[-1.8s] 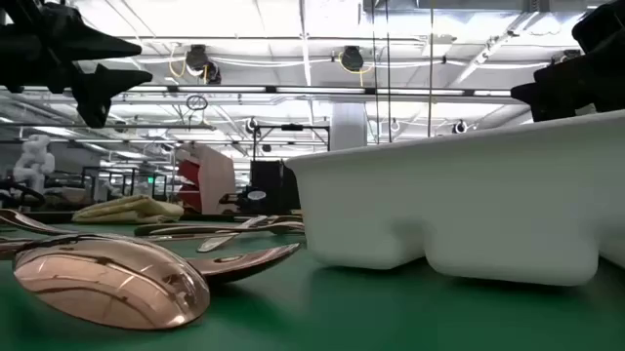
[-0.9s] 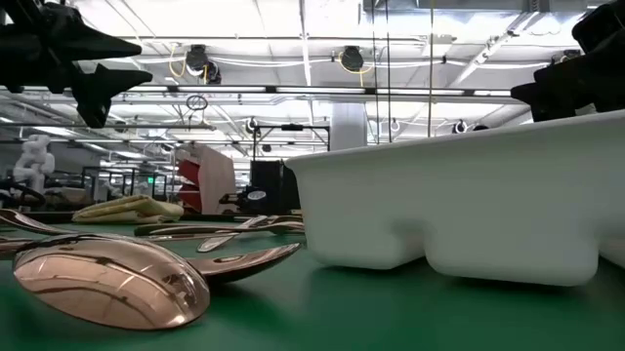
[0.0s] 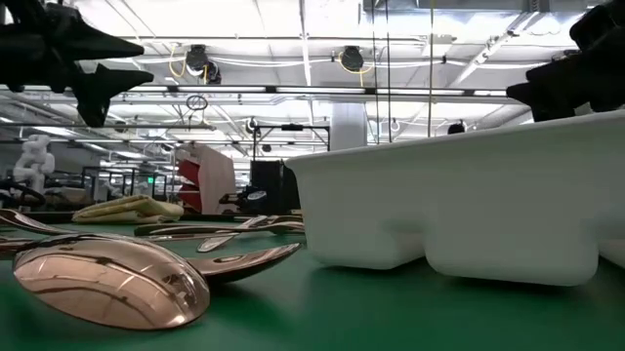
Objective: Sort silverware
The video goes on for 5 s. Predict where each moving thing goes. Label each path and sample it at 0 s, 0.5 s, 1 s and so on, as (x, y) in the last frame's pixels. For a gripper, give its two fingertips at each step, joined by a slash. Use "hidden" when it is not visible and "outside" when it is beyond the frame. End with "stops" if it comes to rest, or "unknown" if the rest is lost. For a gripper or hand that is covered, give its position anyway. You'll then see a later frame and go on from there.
copper table knife: (273, 220) (273, 220) (273, 220) (273, 220) (273, 220) (273, 220) (273, 220) (276, 208) (282, 177) (295, 141) (338, 97)
robot's left gripper: (153, 75)/(144, 51) (147, 22)/outside (149, 37)/(143, 10) outside (204, 76)/(207, 69) (252, 157)/(256, 153) (271, 200)/(272, 200) (267, 231)/(268, 233) (261, 220)/(262, 220) (298, 130)/(302, 126) (333, 108)/(340, 102)
robot's right gripper: (524, 76)/(508, 90) (501, 40)/(494, 62) (498, 48)/(493, 71) (494, 61)/(493, 80) (493, 71)/(492, 88) (493, 88)/(492, 104) (493, 99)/(493, 114) (493, 98)/(493, 115) (493, 99)/(493, 115) (493, 101)/(493, 118) (492, 109)/(493, 124)

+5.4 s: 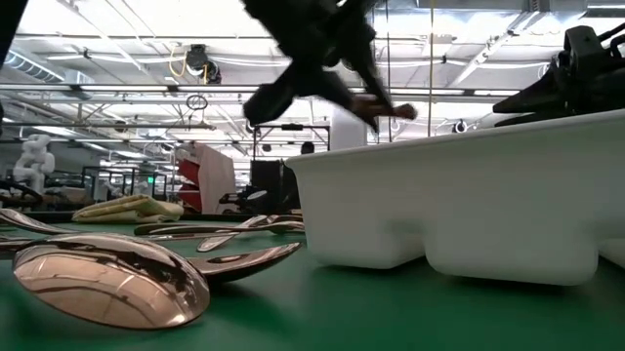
copper table knife: (383, 107) (400, 133) (388, 146) (383, 150) hidden hidden hidden hidden hidden hidden hidden
copper table knife: (12, 240) (12, 240) (12, 240) (12, 240) (12, 240) (12, 240) (12, 240) (12, 240) (12, 240) (12, 238) (95, 168)
robot's left gripper: (386, 128)/(395, 120) (404, 162)/(417, 155) (398, 186)/(412, 180) (383, 193)/(421, 176) (359, 94)/(395, 67) (95, 73)/(62, 68) outside outside outside outside (11, 199)/(3, 199)

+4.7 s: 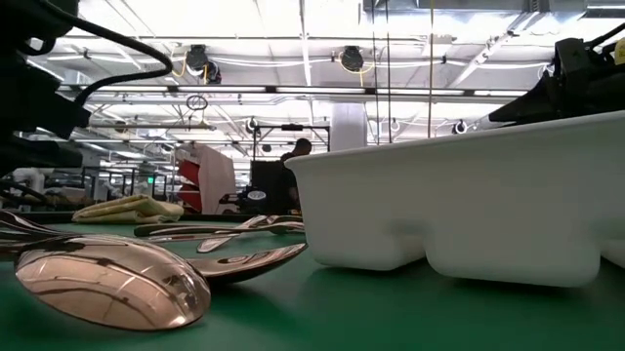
copper table knife: (12, 237) (150, 122) (277, 72) (334, 72) (355, 106) (370, 138) (372, 145) hidden hidden hidden hidden
robot's left gripper: outside (95, 152)/(89, 152) (289, 67)/(286, 71) (342, 84)/(339, 89) (377, 95)/(373, 102) (390, 147)/(386, 153) (390, 144)/(382, 156) (395, 131)/(381, 154) (368, 29)/(370, 36) (252, 101)/(261, 93) (252, 166)/(263, 159)

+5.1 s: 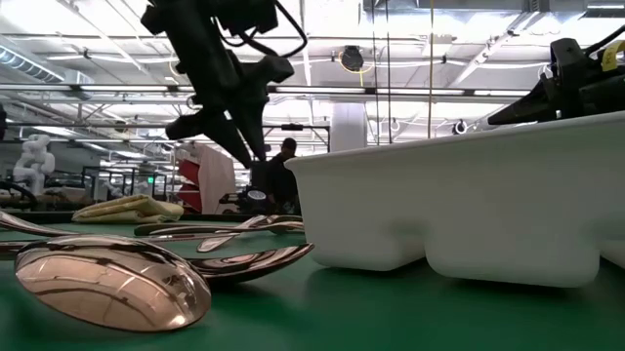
robot's left gripper: (251, 168)/(263, 162) (248, 199)/(261, 193) (251, 208)/(264, 204) (259, 205)/(273, 198) (262, 203)/(276, 197) (255, 202)/(267, 195) (286, 177)/(294, 169) (288, 150)/(302, 130) (249, 168)/(269, 162) (238, 204)/(265, 204) (244, 215)/(273, 215)

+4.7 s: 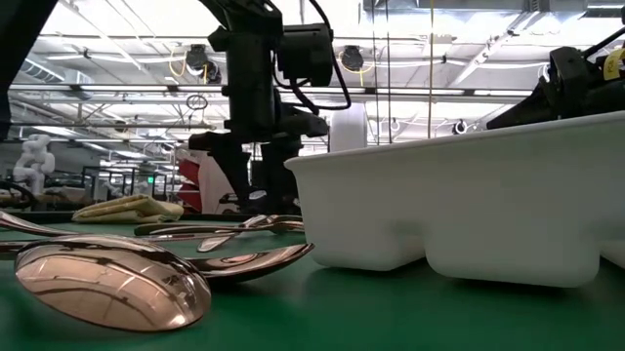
copper table knife: (232, 233) (232, 233) (230, 224) (261, 171) (341, 83) (365, 75) (366, 121) (364, 148) (361, 145) (361, 151) hidden
robot's left gripper: (243, 205)/(272, 203) (240, 228)/(269, 230) (252, 237)/(260, 238) (259, 193)/(267, 192) (388, 54)/(389, 51) (389, 58)/(378, 69) (370, 174)/(356, 183) (386, 168)/(371, 178) (389, 161)/(373, 173) (417, 162)/(380, 188) (352, 42)/(349, 44)

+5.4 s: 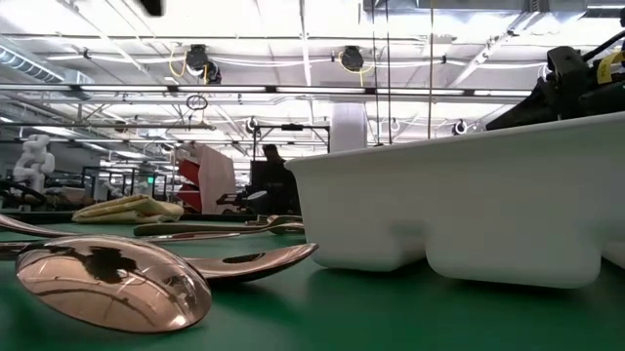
copper table knife: (103, 243) (103, 243) (103, 243) (101, 246) (95, 237) (85, 207) (60, 170) (228, 92) (355, 117) (383, 139) hidden
robot's left gripper: (157, 16)/outside outside outside outside outside outside outside (219, 89)/(224, 86) (372, 132)/(378, 129) (412, 157)/(419, 152) (403, 177)/(421, 168)

